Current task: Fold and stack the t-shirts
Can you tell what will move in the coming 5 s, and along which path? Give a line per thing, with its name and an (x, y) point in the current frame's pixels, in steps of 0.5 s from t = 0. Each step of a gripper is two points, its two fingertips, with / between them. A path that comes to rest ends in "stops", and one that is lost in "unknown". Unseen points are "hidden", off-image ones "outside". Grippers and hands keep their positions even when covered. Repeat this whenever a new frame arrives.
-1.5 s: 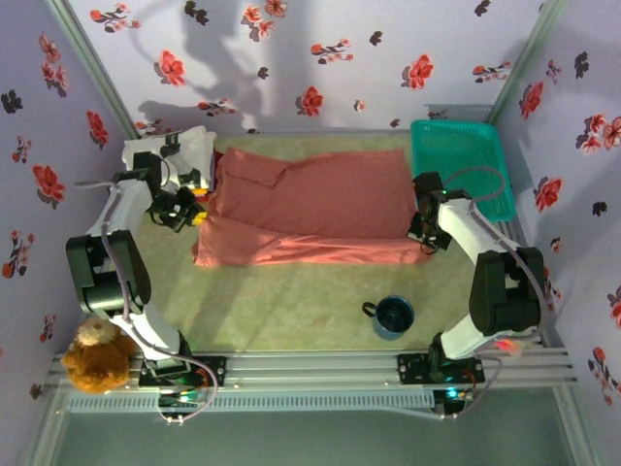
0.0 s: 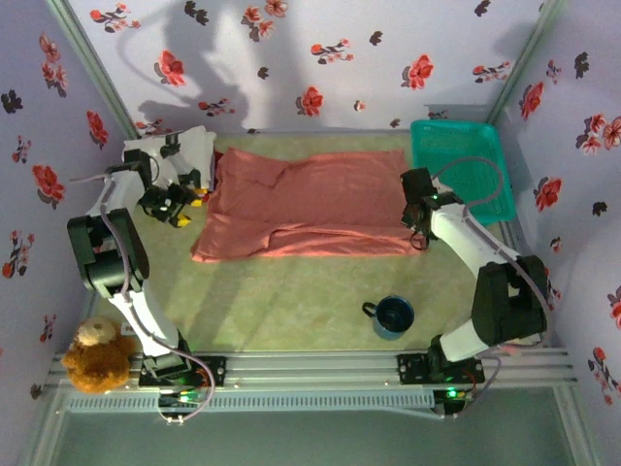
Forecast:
salmon-red t-shirt: (311, 207) (311, 207) (311, 207) (311, 207) (311, 207) (311, 215) (310, 227) stops
robot's left gripper: (190, 219)/(199, 206) (242, 221)/(254, 211) (272, 230)/(284, 221) (290, 237)/(297, 233) (282, 245)/(284, 244) (275, 256)/(277, 255) (276, 263)/(282, 261) (314, 254)/(327, 251) (327, 260)/(341, 257) (333, 246)/(344, 242) (332, 233)/(344, 228)
robot's right gripper: (415, 220)/(430, 227) (382, 234)/(397, 238) (377, 229)/(391, 233) (381, 207)/(394, 210) (383, 243)/(383, 243) (384, 262)/(385, 262) (384, 275)/(394, 278) (393, 262)/(404, 267) (398, 261)/(409, 266) stops

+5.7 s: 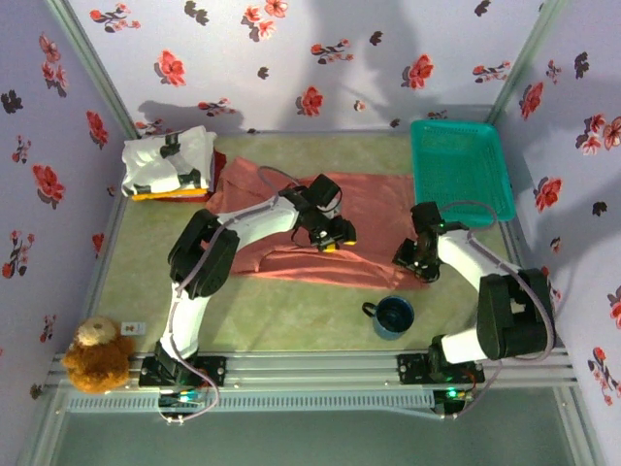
robot's left gripper: (339, 247)/(353, 242) (341, 252)/(355, 247) (350, 263)/(362, 258) (356, 258)/(367, 253) (355, 225)/(365, 219) (247, 235)/(262, 226) (191, 264)/(202, 254) (186, 265)/(197, 256) (191, 262)/(197, 257) stops
robot's right gripper: (400, 264)/(415, 272) (401, 242)/(415, 251) (402, 232)/(416, 241) (402, 229)/(416, 238) (389, 249)/(401, 258) (391, 252)/(404, 261) (325, 239)/(340, 243) (254, 248)/(268, 251) (249, 254)/(264, 257) (250, 260)/(265, 264) (248, 261)/(263, 265)

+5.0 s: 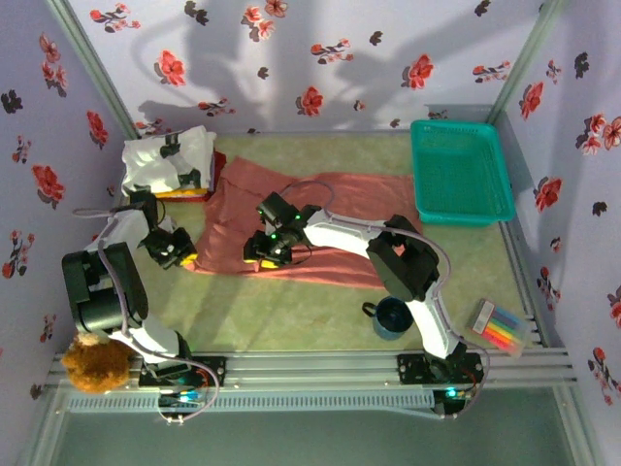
robot's left gripper: (192, 259)/(194, 257) (192, 256)/(193, 255) (192, 229)/(192, 228) (213, 200)/(213, 200) (221, 187)/(223, 185) (218, 192)/(227, 183) (234, 205)/(245, 194) (248, 188)/(256, 175) (246, 188)/(254, 177) (230, 243)/(230, 242) (227, 256)/(228, 256)
robot's right gripper: (248, 261)/(263, 265) (251, 264)/(258, 266) (257, 252)/(258, 252) (270, 226)/(271, 227) (280, 215)/(282, 217) (277, 211)/(286, 218) (266, 208)/(276, 218) (275, 186)/(283, 197) (293, 190)/(305, 199) (352, 266)/(352, 266) (360, 277)/(360, 277)

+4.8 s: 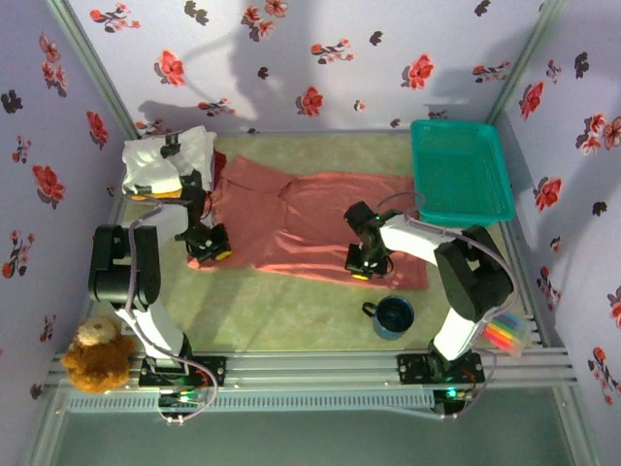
salmon-red t-shirt: (310, 225) (310, 230) (311, 241) stops
robot's left gripper: (227, 254)/(228, 254) (227, 265)/(227, 264) (224, 289)/(225, 289) (215, 214)/(222, 210) (209, 206)/(219, 203) (214, 202)/(220, 199) (215, 205)/(225, 201) (220, 203)/(221, 203) (223, 197)/(224, 196) (221, 172)/(221, 172) (224, 174)/(225, 174)
robot's right gripper: (359, 276)/(359, 276) (361, 281)/(361, 281) (368, 291)/(373, 293) (362, 248)/(375, 253) (368, 236)/(381, 241) (371, 238)/(384, 243) (370, 238)/(383, 243) (372, 240)/(385, 246) (374, 233)/(388, 239) (378, 190)/(392, 194) (380, 174)/(391, 178)

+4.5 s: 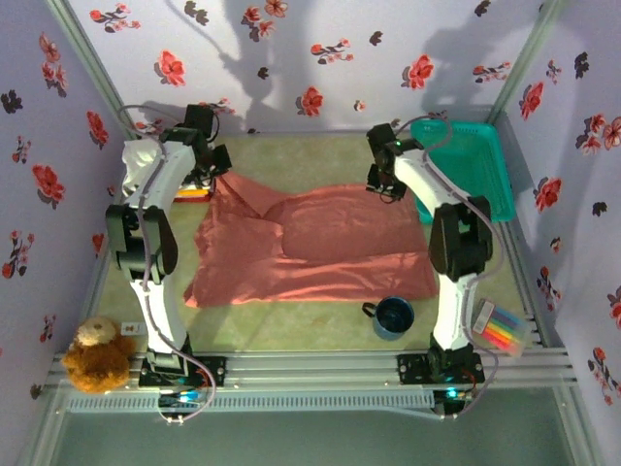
salmon-red t-shirt: (310, 245) (310, 245) (310, 245) (310, 243) (310, 243) (310, 254) (310, 260) (310, 261) stops
robot's left gripper: (221, 172)/(221, 171) (224, 174)/(225, 174) (225, 174)/(225, 174) (222, 173)/(223, 173) (213, 167)/(213, 167) (206, 193)/(207, 193) (209, 212)/(209, 212) (212, 234)/(213, 234) (215, 251)/(216, 250) (218, 296)/(219, 296) (205, 277)/(220, 267)
robot's right gripper: (378, 190)/(392, 195) (380, 174)/(391, 178) (379, 184)/(389, 187) (381, 184)/(383, 185) (389, 186)/(389, 187) (394, 216)/(394, 216) (396, 234)/(397, 234) (401, 239)/(401, 239) (396, 246)/(396, 246) (392, 244)/(399, 245) (377, 222)/(393, 224)

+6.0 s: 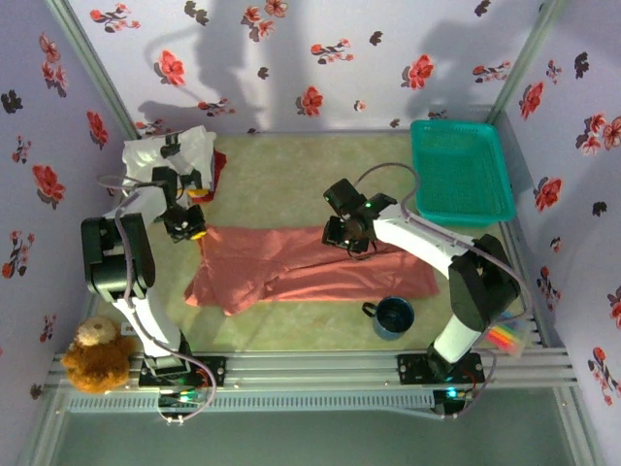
robot's left gripper: (202, 234)/(202, 234) (201, 211)/(201, 211) (201, 225)/(209, 218) (198, 231)/(207, 223) (196, 232)/(205, 224) (225, 262)/(234, 252) (223, 266)/(234, 257) (232, 259)/(243, 250) (238, 261)/(249, 253) (240, 263)/(252, 255) (243, 260)/(243, 260)
robot's right gripper: (330, 241)/(345, 245) (301, 252)/(315, 256) (269, 267)/(279, 270) (267, 277)/(276, 279) (271, 284)/(271, 284) (277, 284)/(277, 284) (286, 279)/(297, 281) (378, 238)/(380, 238) (397, 237)/(398, 237) (413, 258)/(414, 258) (382, 245)/(383, 245)

